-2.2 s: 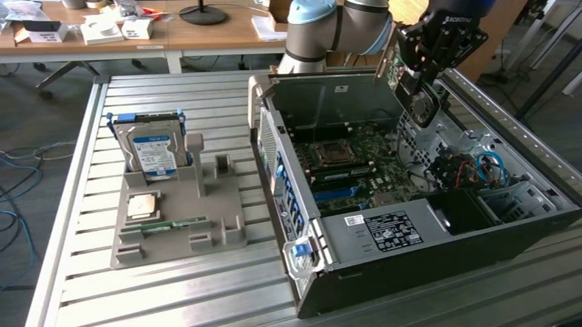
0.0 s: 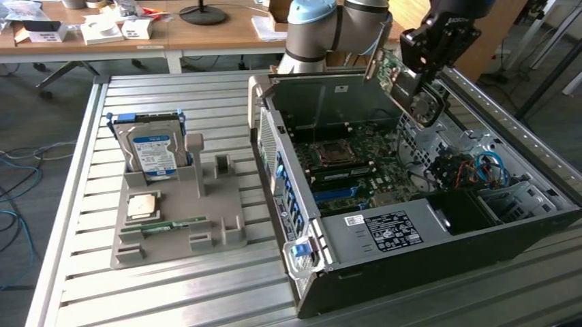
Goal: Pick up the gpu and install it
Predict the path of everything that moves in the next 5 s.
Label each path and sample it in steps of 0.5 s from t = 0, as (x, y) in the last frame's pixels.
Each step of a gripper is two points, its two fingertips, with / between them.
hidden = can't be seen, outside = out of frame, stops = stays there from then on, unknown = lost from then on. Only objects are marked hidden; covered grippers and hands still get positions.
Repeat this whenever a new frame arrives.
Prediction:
graphics card: (407, 84) (406, 85) (405, 86) (403, 87) (402, 88) (400, 89) (399, 90) stops

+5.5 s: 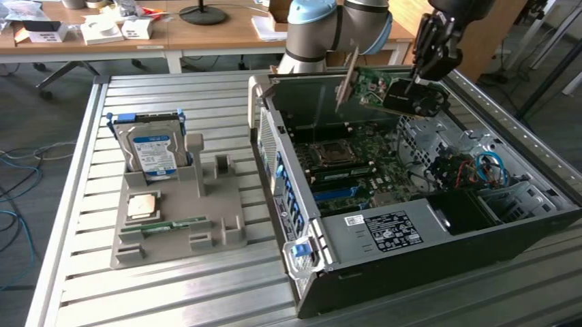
graphics card: (394, 93) (393, 93) (392, 94) (392, 96) (392, 97) (392, 98) (392, 99) (391, 101) (390, 103) stops

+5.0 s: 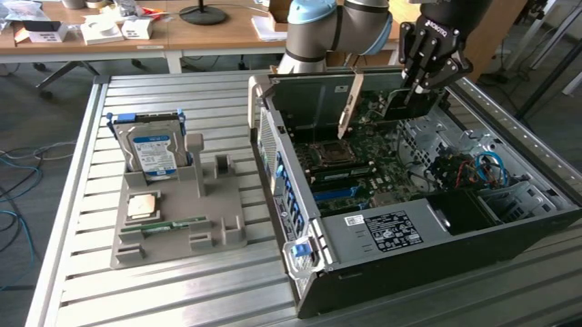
graphics card: (387, 105) (386, 109) (384, 112) (383, 116) (381, 119) (380, 121) (379, 122) (377, 124) stops
robot gripper: (416, 97)/(411, 94) (414, 101)/(409, 97) (412, 104)/(408, 100) (410, 108)/(406, 104) (408, 112)/(405, 107) (407, 114)/(403, 109) (405, 116)/(402, 111) (404, 118)/(400, 113) stops

